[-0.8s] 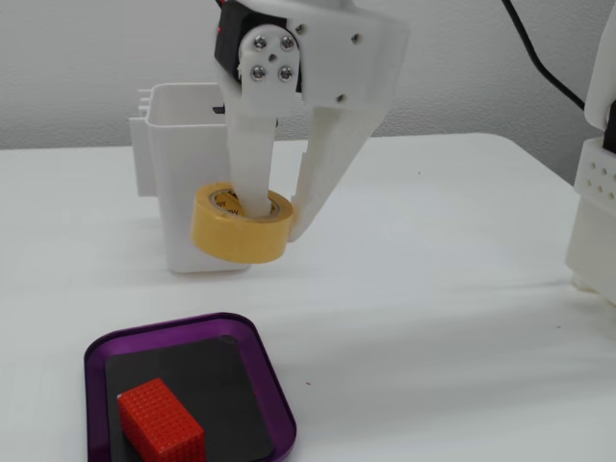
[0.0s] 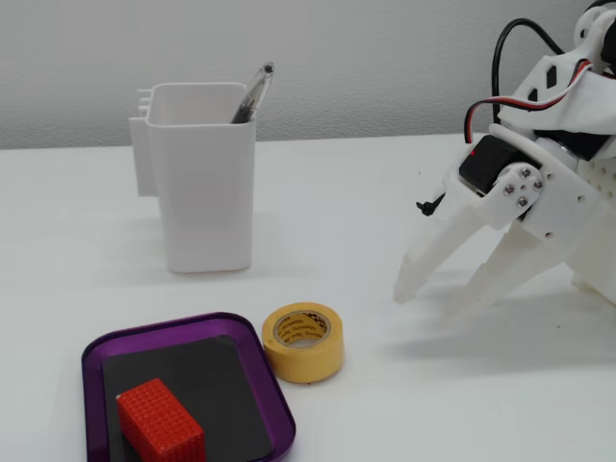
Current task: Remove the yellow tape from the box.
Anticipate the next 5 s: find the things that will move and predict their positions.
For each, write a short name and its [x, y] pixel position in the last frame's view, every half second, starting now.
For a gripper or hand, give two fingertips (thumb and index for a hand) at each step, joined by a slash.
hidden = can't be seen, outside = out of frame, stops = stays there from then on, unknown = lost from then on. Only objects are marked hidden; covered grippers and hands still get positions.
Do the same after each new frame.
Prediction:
yellow tape roll: [302, 343] [306, 347] [260, 348] [228, 348] [228, 348] [228, 348] [228, 348] [235, 348] [243, 348] [251, 348] [235, 304]
human hand: outside [329, 378]/[314, 347] [293, 349]/[263, 301] outside outside outside outside outside outside outside outside
gripper: [468, 300]/[456, 284] [467, 300]/[451, 278] [467, 300]/[451, 278] [467, 300]/[451, 278] [467, 300]/[450, 278] [403, 131]/[393, 114] [328, 211]/[309, 190] [292, 295]/[276, 272] [292, 324]/[276, 301] [292, 333]/[291, 332] [286, 319]/[285, 318]

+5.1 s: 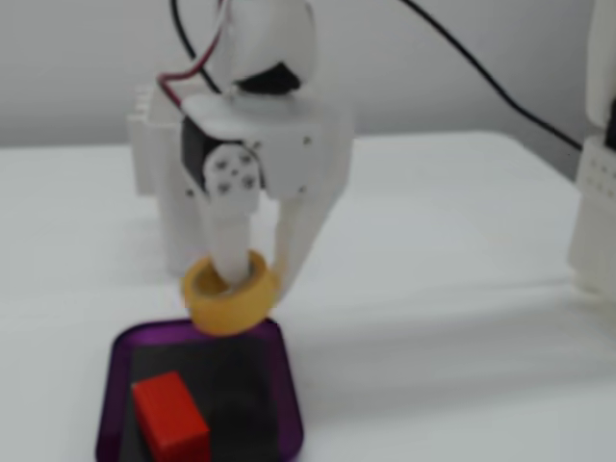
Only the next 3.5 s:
yellow tape roll: [230, 294] [249, 171] [377, 287] [387, 308] [389, 312] [388, 309] [387, 298] [387, 295]
gripper: [273, 299]/[273, 299] [281, 196]/[281, 196] [380, 255]/[379, 255] [400, 271]/[392, 260] [403, 145]/[387, 122] [450, 239]/[433, 214] [456, 247]/[455, 246] [456, 247]/[455, 246]

